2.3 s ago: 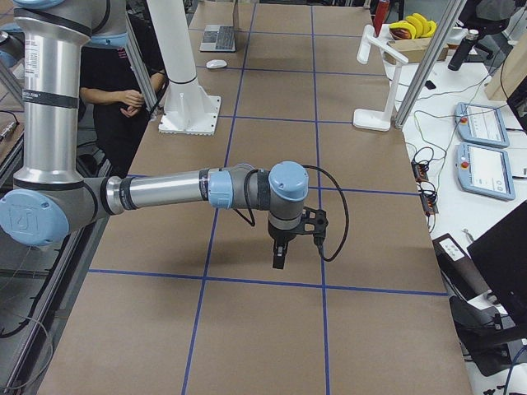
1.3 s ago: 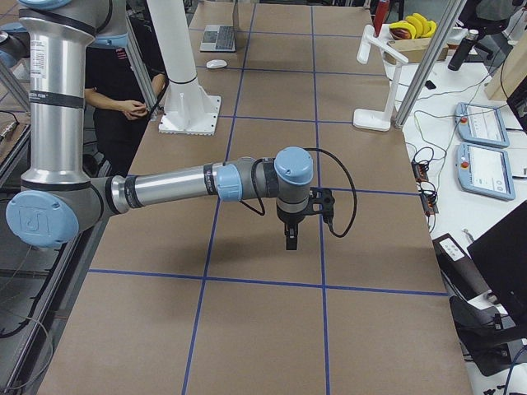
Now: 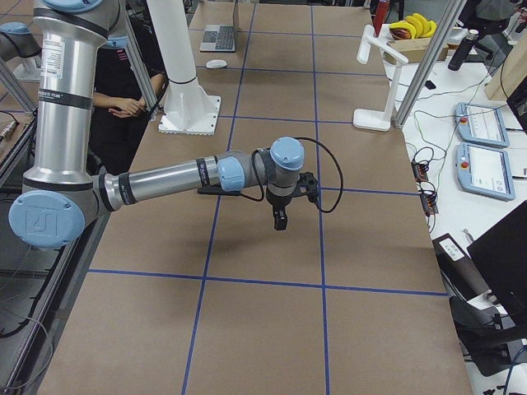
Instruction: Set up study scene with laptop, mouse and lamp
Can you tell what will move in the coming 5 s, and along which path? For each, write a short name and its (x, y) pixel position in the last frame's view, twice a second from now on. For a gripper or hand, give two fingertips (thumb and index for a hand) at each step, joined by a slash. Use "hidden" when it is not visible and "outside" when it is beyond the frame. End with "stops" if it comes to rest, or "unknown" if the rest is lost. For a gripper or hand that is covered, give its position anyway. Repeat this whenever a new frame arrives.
hand on the right: (121, 107)/(110, 110) (126, 108)/(118, 111) (129, 108)/(121, 113) (131, 109)/(124, 115) (134, 110)/(126, 116) (134, 110)/(127, 117) stops
robot's left gripper: outside outside outside outside outside outside (247, 0)/outside (245, 1)/outside (245, 3)/(235, 1) outside outside

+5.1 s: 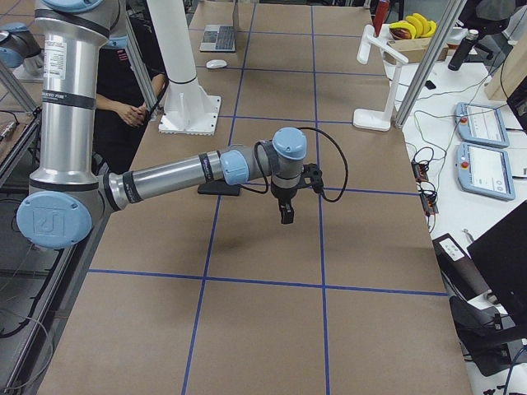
robot's left gripper: outside outside outside outside outside outside outside (253, 4)/(241, 2) (247, 5)/(235, 2) (245, 6)/(232, 3) (243, 9)/(230, 5)

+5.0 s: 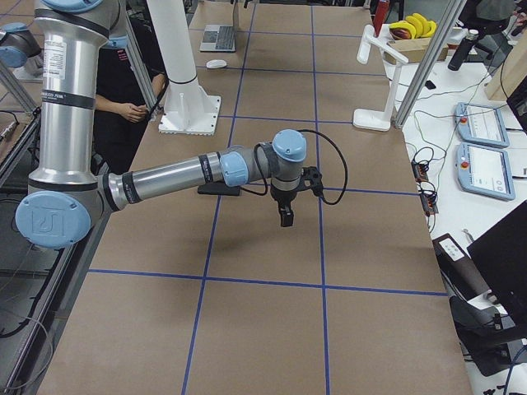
grey laptop: (221, 35) (221, 35) (221, 35) (221, 35) (221, 35) (221, 34) (221, 34) (221, 33) (224, 33) (229, 32) (234, 31)
robot's left gripper: (243, 9)/(230, 5) (242, 9)/(230, 6) (244, 10)/(232, 7) (245, 10)/(234, 7) (246, 10)/(234, 7) (246, 10)/(235, 7) (243, 10)/(235, 8) (243, 9)/(236, 8) (242, 8)/(239, 8) stops

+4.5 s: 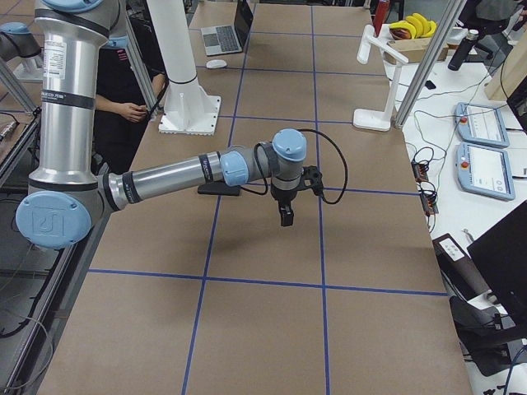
grey laptop: (229, 32) (233, 31) (238, 31) (245, 30) (258, 28) (270, 28) (278, 28) (282, 30) (284, 37) (287, 46) (291, 49)
robot's left gripper: (241, 7)/(241, 7) (242, 7)/(241, 6) (244, 4)/(243, 4) outside outside outside outside outside (294, 2)/(293, 2) (297, 10)/(296, 10) (303, 12)/(302, 12)

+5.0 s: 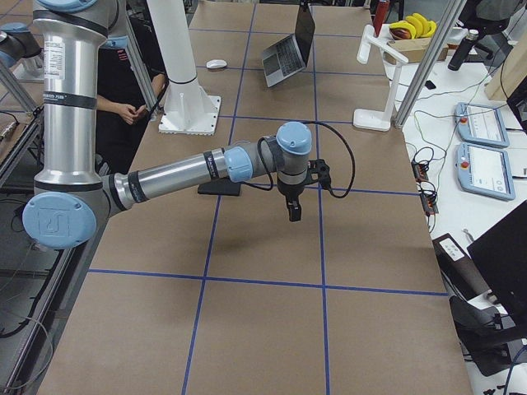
grey laptop: (291, 49) (296, 56) (302, 63) (307, 68) (309, 72) (312, 75) (313, 76) (315, 77) (315, 79) stops
robot's left gripper: (303, 12)/(302, 12) (309, 18)/(308, 18) (317, 26)/(316, 26) (325, 33)/(324, 33) (329, 38)/(328, 37) (332, 40)/(331, 40) (334, 43)/(333, 43) (335, 44)/(334, 44) (336, 52)/(335, 52) stops
robot's right gripper: (286, 196)/(293, 220) (292, 188)/(300, 211) (294, 182)/(303, 204) (294, 179)/(303, 201) (293, 177)/(303, 199) stops

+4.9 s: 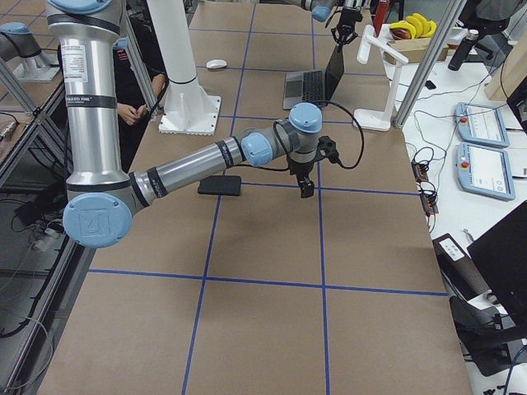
robot's left gripper: (336, 54)/(335, 54) (336, 55)/(335, 55) (334, 55)/(333, 55) (333, 55)/(332, 55) (338, 54)/(327, 52) (340, 41)/(322, 39) (325, 20)/(309, 19) (304, 20)/(292, 18) (287, 12)/(282, 14) (279, 18)/(278, 22) (270, 29)/(269, 34)
robot's right gripper: (294, 175)/(304, 196) (294, 175)/(304, 196) (294, 175)/(304, 196) (294, 176)/(304, 197) (294, 177)/(304, 198) (293, 174)/(303, 195) (281, 165)/(289, 186) (264, 155)/(269, 176) (250, 149)/(254, 170) (238, 156)/(243, 175) (230, 164)/(235, 183)

